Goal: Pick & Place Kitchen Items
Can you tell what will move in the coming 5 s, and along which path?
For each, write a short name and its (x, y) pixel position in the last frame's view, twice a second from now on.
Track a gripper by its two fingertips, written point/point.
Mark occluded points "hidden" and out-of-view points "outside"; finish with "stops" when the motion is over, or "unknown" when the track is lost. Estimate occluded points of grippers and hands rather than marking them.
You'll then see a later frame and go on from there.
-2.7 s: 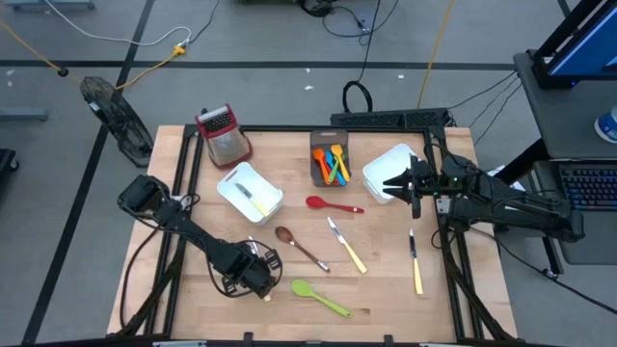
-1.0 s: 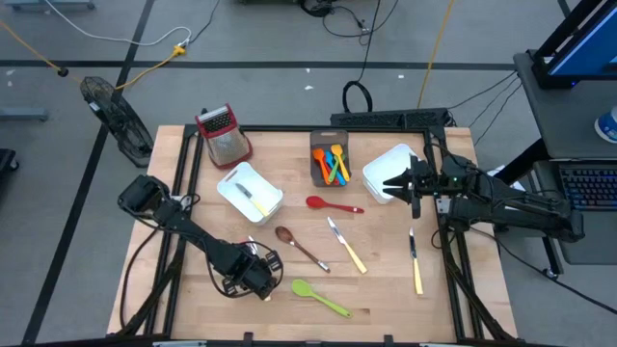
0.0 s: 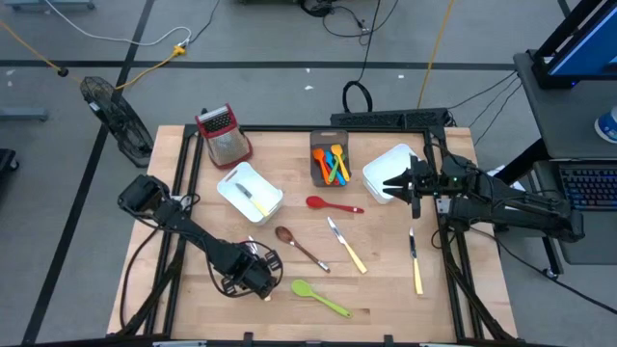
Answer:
pink plastic spoon: (252, 264) (252, 264) (253, 264) (253, 263) (255, 261) (256, 260) (255, 260) (257, 257) (273, 258) (297, 244) (314, 215)
robot's left gripper: (257, 278)/(263, 274) (256, 279)/(263, 275) (258, 277)/(260, 276) (257, 276)/(259, 275) (259, 272)/(261, 271) (262, 273)/(264, 272) (261, 274)/(263, 273) (261, 269)/(263, 268) (274, 273)/(276, 272) (300, 262)/(302, 261) (320, 230)/(321, 229)

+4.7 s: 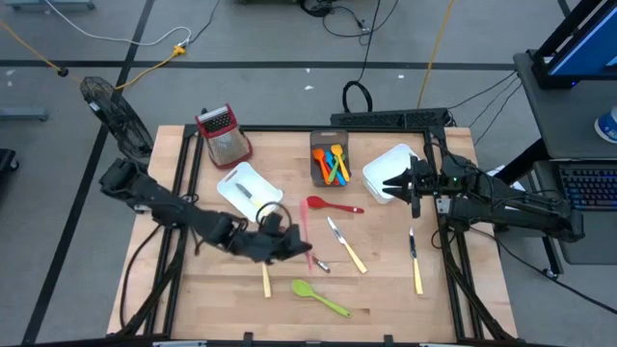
pink plastic spoon: (307, 233) (320, 202) (325, 177) (328, 160) (335, 162) (334, 161) (333, 161) (335, 163) stops
robot's left gripper: (310, 248)/(312, 247) (324, 219)/(325, 218) (330, 190)/(331, 189) (326, 170)/(328, 169) (340, 175)/(341, 174) (344, 176)/(346, 175) (334, 170)/(336, 168) (336, 167)/(338, 166) (334, 167)/(339, 162) (333, 154)/(340, 149) (333, 161)/(340, 161)

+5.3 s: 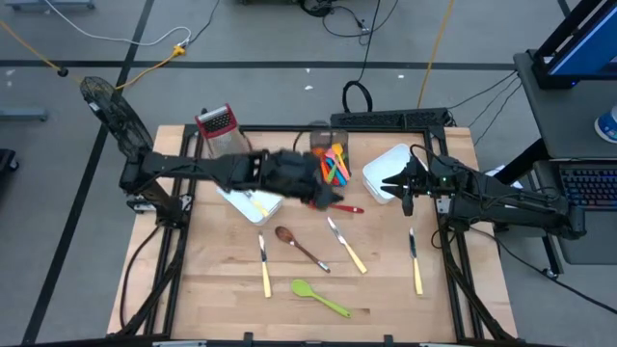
knife with cream handle: (264, 264) (264, 264) (264, 264) (264, 264) (264, 264) (264, 264) (263, 264) (263, 265) (264, 267) (273, 272) (283, 277)
robot's left gripper: (336, 192)/(343, 196) (330, 220)/(337, 226) (295, 243)/(306, 243) (272, 259)/(283, 256) (259, 270)/(272, 268) (256, 275)/(268, 273) (257, 284)/(268, 282) (261, 286)/(266, 285) (265, 291)/(268, 290) (268, 296)/(271, 296) (277, 303)/(280, 303)

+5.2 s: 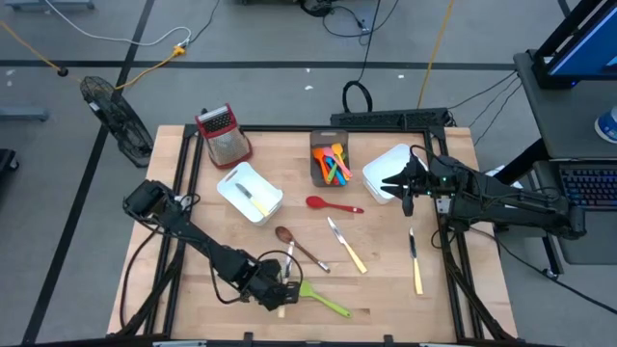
knife with cream handle: (286, 279) (291, 256) (296, 233) (292, 212) (264, 204) (257, 213) (253, 212) (247, 208) (243, 201) stops
robot's left gripper: (283, 302)/(286, 303) (311, 284)/(313, 284) (330, 248)/(331, 247) (309, 230)/(310, 229) (276, 219)/(278, 217) (271, 230)/(273, 228) (264, 230)/(267, 228) (262, 225)/(264, 223) (256, 217)/(258, 215) (255, 217)/(261, 209) (257, 211)/(263, 203)

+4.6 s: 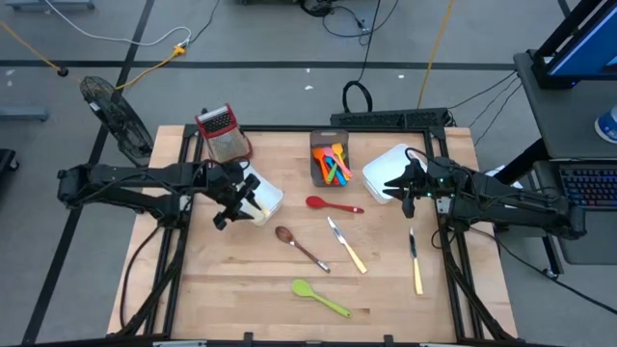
robot's left gripper: (254, 217)/(261, 209) (261, 206)/(267, 198) (275, 185)/(277, 179) (285, 201)/(288, 199) (283, 212)/(288, 217) (280, 222)/(284, 230) (278, 222)/(282, 231) (278, 221)/(282, 231) stops
robot's right gripper: (382, 191)/(384, 186) (382, 192)/(384, 186) (383, 196)/(384, 191) (387, 217)/(386, 212) (387, 223)/(385, 218) (383, 230)/(383, 225) (412, 248)/(416, 244) (420, 255)/(425, 253) (416, 265)/(422, 264) stops

